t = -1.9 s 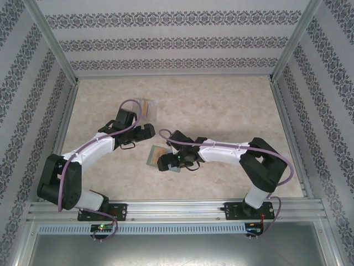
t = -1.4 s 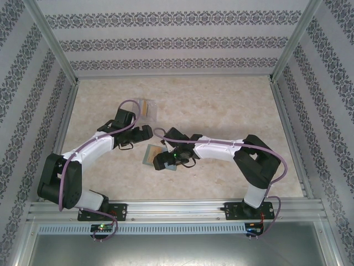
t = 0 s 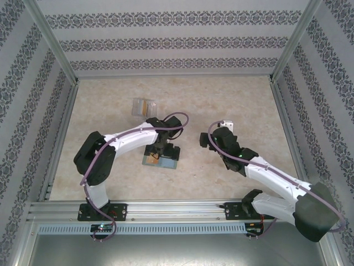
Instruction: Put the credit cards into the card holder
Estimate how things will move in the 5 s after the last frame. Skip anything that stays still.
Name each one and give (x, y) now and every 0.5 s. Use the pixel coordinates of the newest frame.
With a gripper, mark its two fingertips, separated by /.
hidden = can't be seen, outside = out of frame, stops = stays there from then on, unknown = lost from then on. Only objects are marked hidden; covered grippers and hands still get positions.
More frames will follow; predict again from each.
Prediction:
robot's left gripper: (153, 155)/(173, 159) (153, 158)/(172, 165) (154, 158)/(173, 165) (155, 158)/(173, 165) (153, 158)/(170, 163) (152, 155)/(168, 160) (153, 157)/(169, 162) (157, 156)/(173, 160) (155, 158)/(172, 161) (155, 157)/(167, 160) (147, 151)/(159, 154)
robot's right gripper: (205, 135)/(224, 137) (210, 137)/(229, 141) (212, 138)/(230, 141) (212, 138)/(230, 141) (213, 138)/(230, 142) stops

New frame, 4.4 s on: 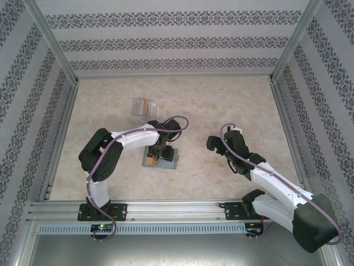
robot's left gripper: (155, 157)/(167, 160) (148, 152)/(160, 155) (151, 152)/(170, 157) (152, 155)/(169, 161) (148, 152)/(165, 158) (139, 147)/(155, 155) (121, 146)/(139, 152) (103, 146)/(123, 147) (109, 119)/(131, 115) (131, 107)/(149, 106) (129, 106)/(144, 105)
robot's right gripper: (212, 140)/(229, 144) (212, 140)/(229, 144) (212, 139)/(230, 144) (213, 139)/(230, 144) (213, 139)/(230, 144) (213, 139)/(229, 144) (210, 140)/(226, 144) (182, 143)/(194, 141) (169, 136)/(181, 133) (175, 131)/(188, 128) (180, 129)/(193, 127)

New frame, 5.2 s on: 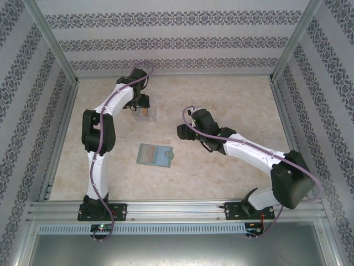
orange credit card with black stripe: (145, 108) (145, 108) (139, 108) (137, 107) (136, 105) (134, 104) (148, 106) (162, 108) (176, 110) (167, 137) (166, 148)
clear plastic card stand: (144, 110) (144, 110) (139, 110) (137, 110) (136, 110) (134, 110) hidden hidden hidden (134, 110) (134, 110)
robot's left gripper: (128, 107)/(143, 107) (128, 108)/(144, 108) (125, 106)/(138, 107) (129, 107)/(132, 107) (132, 106)/(133, 106) (140, 99)/(140, 99) (167, 106)/(167, 106) (173, 109)/(173, 108) (172, 110)/(173, 109) (147, 123)/(156, 117) (131, 165)/(144, 159)
robot's right gripper: (180, 129)/(193, 127) (180, 129)/(193, 127) (182, 129)/(194, 127) (183, 130)/(195, 129) (184, 129)/(197, 127) (185, 124)/(202, 122) (188, 104)/(194, 108) (182, 110)/(183, 116) (179, 112)/(179, 112) (166, 140)/(166, 140) (168, 152)/(168, 152)

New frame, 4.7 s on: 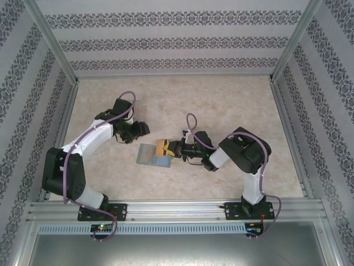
teal card holder wallet: (155, 155) (155, 155) (157, 154) (159, 151) (160, 150) (162, 150) stops
orange credit card: (147, 154) hidden hidden (152, 150) (152, 150) (153, 149) stops
orange credit card with black stripe: (163, 147) (169, 149) (174, 150) (172, 149) (164, 150) stops
robot's left gripper: (137, 138)/(148, 134) (135, 169)/(147, 163) (152, 165)/(163, 159) (160, 150)/(170, 145) (142, 152)/(149, 149) (146, 151)/(150, 149) (148, 151)/(151, 150) (148, 151)/(151, 150) (149, 151)/(152, 150) (147, 150)/(155, 147) (147, 150)/(155, 148)
robot's right gripper: (165, 148)/(165, 148) (172, 149)/(172, 149) (180, 152)/(180, 152) (180, 150)/(180, 150) (166, 151)/(166, 151) (164, 149)/(164, 149) (165, 148)/(165, 148) (163, 148)/(163, 148) (162, 150)/(164, 151) (166, 151)/(170, 153) (166, 152)/(168, 153)

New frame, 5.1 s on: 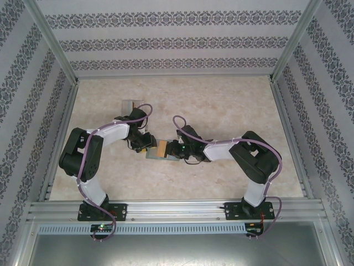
robot's left gripper: (147, 150)/(155, 148) (147, 150)/(155, 148) (148, 151)/(155, 148) (148, 151)/(156, 148) (150, 151)/(157, 148) (150, 151)/(157, 148) (145, 149)/(153, 145) (140, 149)/(147, 145) stops
robot's right gripper: (166, 151)/(169, 152) (161, 150)/(163, 151) (161, 146)/(165, 147) (164, 150)/(169, 151) (162, 150)/(165, 151) (162, 151)/(164, 151) (163, 146)/(167, 146) (159, 143)/(167, 142) (159, 145)/(165, 143) (161, 144)/(164, 142) (162, 143)/(165, 142)

